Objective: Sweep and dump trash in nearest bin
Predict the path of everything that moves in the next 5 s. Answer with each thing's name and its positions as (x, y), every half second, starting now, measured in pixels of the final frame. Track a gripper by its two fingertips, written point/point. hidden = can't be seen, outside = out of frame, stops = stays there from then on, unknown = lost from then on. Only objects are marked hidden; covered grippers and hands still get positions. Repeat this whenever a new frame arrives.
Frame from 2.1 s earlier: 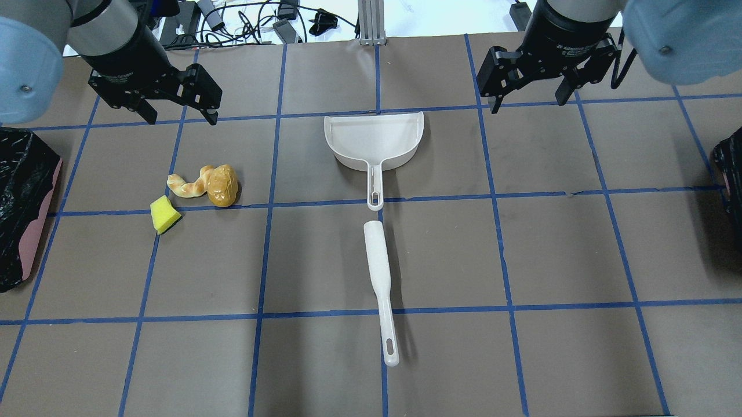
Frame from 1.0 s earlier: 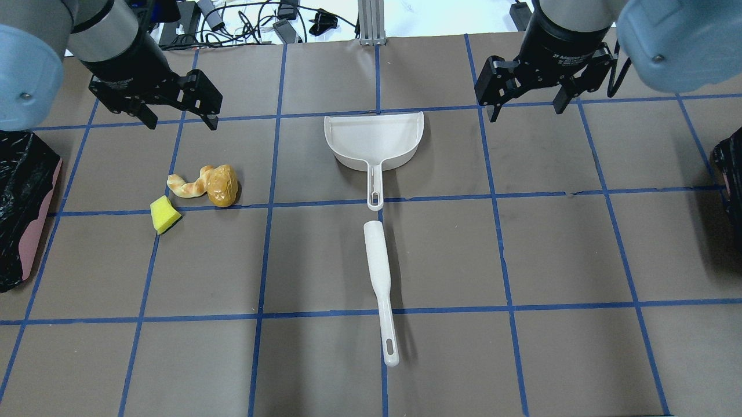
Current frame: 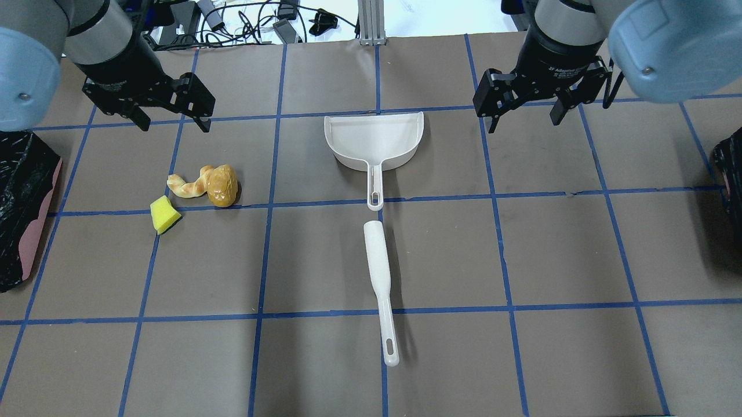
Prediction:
white dustpan: (374, 146) (374, 146) (374, 146) (374, 146) (374, 146) (374, 146) (374, 146) (374, 146) (392, 146) (381, 114) (311, 81)
robot's left gripper: (150, 126)/(206, 127) (155, 98)/(208, 99) (208, 70)/(256, 72) (284, 86)/(328, 87) (325, 112)/(367, 113) (348, 152)/(389, 156) (357, 178)/(397, 181) (364, 192)/(399, 195) (373, 195)/(390, 196) (365, 172)/(380, 173) (287, 121)/(303, 123)
robot's right gripper: (491, 128)/(551, 121) (490, 135)/(549, 129) (482, 154)/(540, 150) (447, 192)/(505, 185) (397, 258)/(451, 248) (374, 308)/(422, 297) (376, 320)/(420, 312) (375, 326)/(413, 319) (374, 336)/(407, 329) (384, 334)/(394, 333) (382, 324)/(386, 324)

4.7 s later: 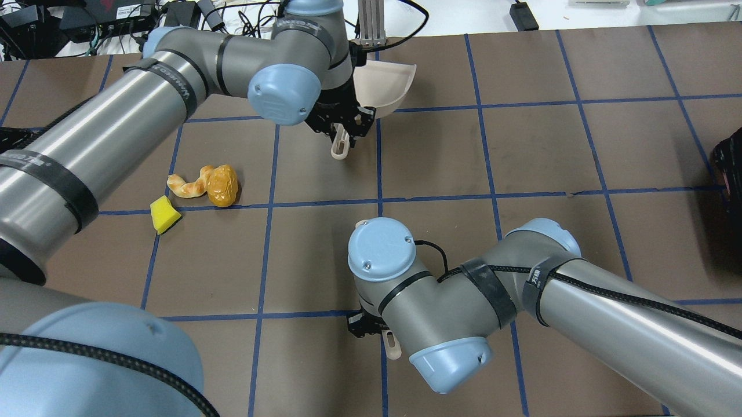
white dustpan: (362, 90) (262, 73) (167, 92) (109, 123) (96, 147) (97, 165) (97, 178) (102, 185) (106, 188) stops
white hand brush: (379, 283) (377, 279) (375, 282) (374, 285) (375, 285) (371, 267) (347, 230) (296, 235) (260, 235) (245, 223) (231, 210)
robot's left gripper: (336, 144)/(351, 146) (227, 113)/(242, 116) (97, 128)/(108, 135) outside/(2, 156) outside (5, 145)/outside (4, 156)/outside (12, 161)/(5, 174) (21, 166)/(14, 177) (25, 167)/(17, 179) (27, 168)/(20, 180)
robot's right gripper: (385, 331)/(390, 331) (380, 323)/(386, 322) (365, 325)/(403, 319) (365, 323)/(398, 318) (375, 324)/(391, 322) (370, 307)/(383, 305) (342, 272)/(355, 272) (280, 270)/(292, 271) (221, 267)/(234, 269) (198, 256)/(211, 258) (210, 245)/(222, 248)

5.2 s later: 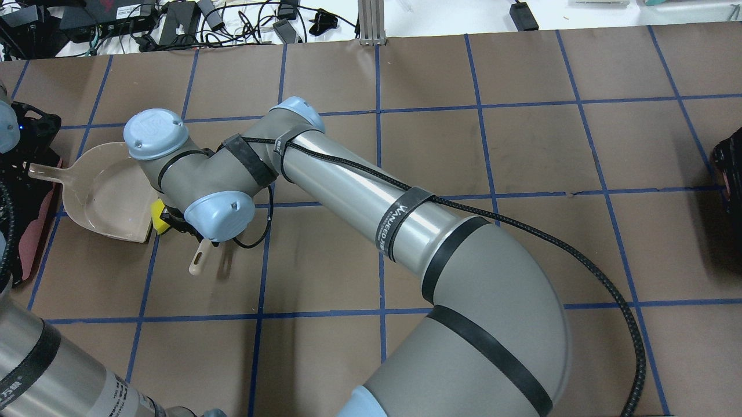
white hand brush: (226, 206) (209, 199) (193, 198) (171, 195) (148, 194) (123, 190) (129, 181) (164, 165) (184, 161) (170, 175) (142, 194)
yellow sponge piece: (165, 214) (165, 214) (163, 214) hidden hidden (139, 195) (139, 191) (138, 189) (139, 190) (139, 190) hidden
curved croissant piece: hidden hidden (151, 180) (141, 180) hidden hidden hidden (117, 178) stops
robot's right gripper: (205, 240)/(217, 242) (188, 229)/(200, 232) (171, 228)/(183, 231) (143, 222)/(155, 227) (118, 215)/(129, 221) (88, 210)/(100, 217) (68, 204)/(81, 213) (128, 195)/(140, 201) (167, 187)/(179, 192) (154, 208)/(166, 212) (119, 223)/(132, 228)

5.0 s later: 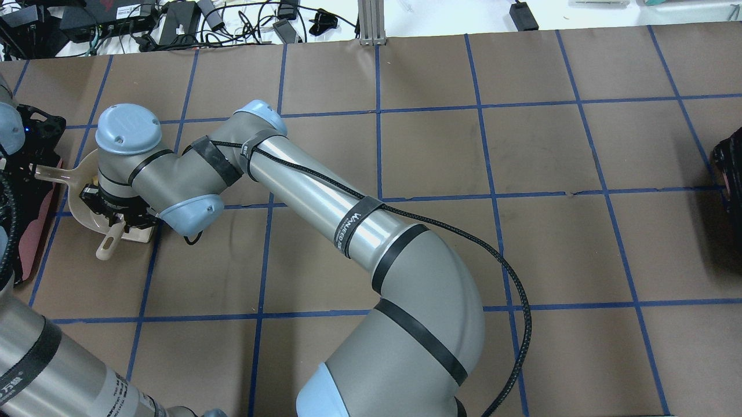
white dustpan: (110, 190) (110, 190) (110, 190) (110, 190) (111, 190) (122, 184) (127, 176) (105, 157) (45, 136) (3, 148) hidden
white hand brush: (140, 195) (130, 199) (121, 200) (112, 191) (110, 180) (180, 142) (284, 143) (357, 202) (385, 260) (372, 286) (375, 295)
yellow sponge piece: hidden hidden hidden hidden (114, 211) (124, 204) (128, 198) (111, 181) (48, 164) hidden hidden
curved croissant piece: (111, 180) hidden hidden hidden hidden (119, 181) (123, 173) (103, 158) (33, 143) hidden hidden
golden-brown bread roll: hidden hidden hidden hidden hidden (148, 162) (152, 151) (127, 130) (52, 110) hidden hidden
robot's left gripper: (34, 170)/(27, 182) (34, 170)/(28, 182) (35, 170)/(28, 182) (35, 170)/(28, 182) (35, 170)/(28, 182) (43, 166)/(37, 178) (49, 167)/(44, 179) (24, 165)/(21, 178) outside outside outside
robot's right gripper: (117, 223)/(130, 228) (98, 226)/(111, 231) (78, 226)/(92, 231) (41, 215)/(56, 221) (73, 211)/(88, 218) (158, 184)/(171, 189) (275, 191)/(288, 194) (345, 249)/(359, 251) (380, 304)/(394, 305) (367, 323)/(381, 323) (374, 336)/(387, 335)

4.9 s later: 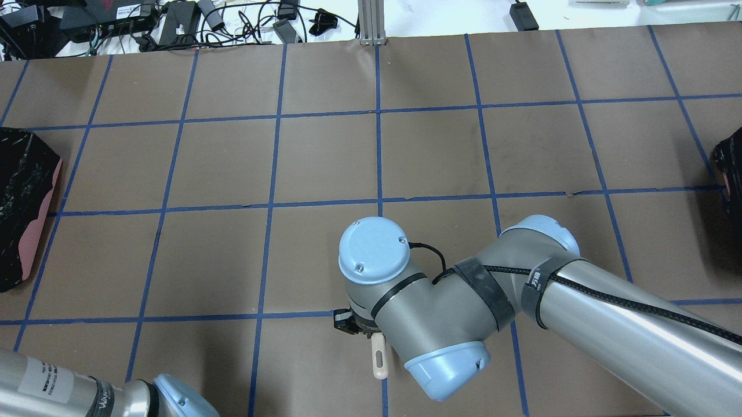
white dustpan: hidden hidden hidden hidden hidden (2, 102) (39, 77) (143, 58) (233, 63) (303, 85) (347, 115)
robot's left gripper: outside outside outside outside outside outside outside (58, 88)/(68, 101) (173, 106)/(187, 113) (256, 134)/(271, 138) (314, 166)/(329, 167)
robot's right gripper: (370, 333)/(384, 332) (382, 335)/(395, 334) (378, 332)/(400, 331) (364, 328)/(412, 326) (351, 299)/(400, 297) (377, 232)/(427, 228) (449, 155)/(505, 150) (486, 135)/(547, 134) (497, 117)/(558, 118) (498, 127)/(558, 127) (499, 125)/(560, 125)

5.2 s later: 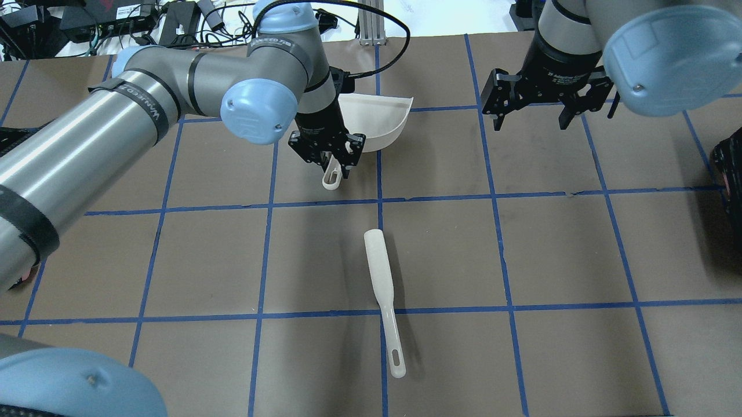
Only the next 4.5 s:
white dustpan: (359, 125) (369, 137) (376, 145) (378, 149) (381, 151) stops
robot's left gripper: (329, 174)/(344, 176) (344, 186)/(360, 187) (355, 194)/(370, 195) (361, 200)/(377, 200) (367, 202)/(382, 202) (361, 199)/(390, 198) (333, 172)/(378, 169) (242, 122)/(290, 118) (159, 94)/(211, 89) (160, 103)/(214, 99)

